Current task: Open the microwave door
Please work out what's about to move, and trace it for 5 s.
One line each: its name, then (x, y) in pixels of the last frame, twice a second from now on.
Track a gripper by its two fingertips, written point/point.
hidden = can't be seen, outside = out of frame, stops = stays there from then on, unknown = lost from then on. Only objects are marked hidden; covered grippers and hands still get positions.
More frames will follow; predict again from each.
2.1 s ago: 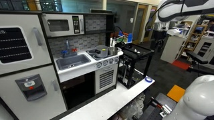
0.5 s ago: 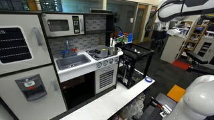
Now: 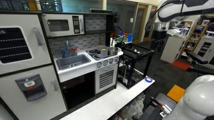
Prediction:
gripper: (158, 52)/(153, 55) (158, 52)/(153, 55) (158, 52)/(153, 55) (158, 52)/(153, 55) (158, 52)/(153, 55) (158, 52)/(153, 55) (158, 52)/(153, 55) (156, 49)/(151, 52) (143, 37)/(139, 40) (130, 32)/(129, 36) (122, 30)/(124, 34)

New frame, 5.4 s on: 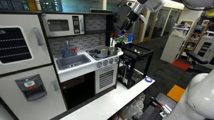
gripper: (121, 29)/(122, 33) (106, 21)/(107, 25) (92, 19)/(94, 23) (92, 18)/(94, 22) (91, 21)/(91, 23) (90, 25)/(89, 27) (89, 26)/(87, 28) (87, 25)/(85, 27) (85, 24)/(83, 26) (83, 24)/(81, 26) (82, 23)/(80, 25)

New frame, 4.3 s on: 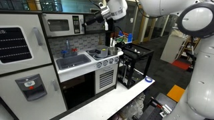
gripper: (85, 24)/(83, 26) (82, 23)/(80, 25) (81, 24)/(79, 26) (83, 24)/(81, 26) (91, 23)/(90, 26) (99, 26)/(98, 29) (99, 26)/(98, 29) (92, 25)/(92, 27) (88, 25)/(89, 27) (82, 24)/(83, 26) (79, 25)/(80, 27)

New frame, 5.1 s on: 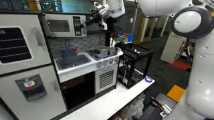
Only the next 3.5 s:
gray toy microwave door: (65, 26) (65, 26) (63, 27) (60, 28) stops
gripper: (79, 25)/(80, 27) (79, 27)/(81, 29) (75, 28)/(78, 30) (69, 30)/(73, 33) (74, 29)/(78, 32) (90, 26)/(94, 29) (106, 28)/(109, 30) (118, 25)/(119, 28)

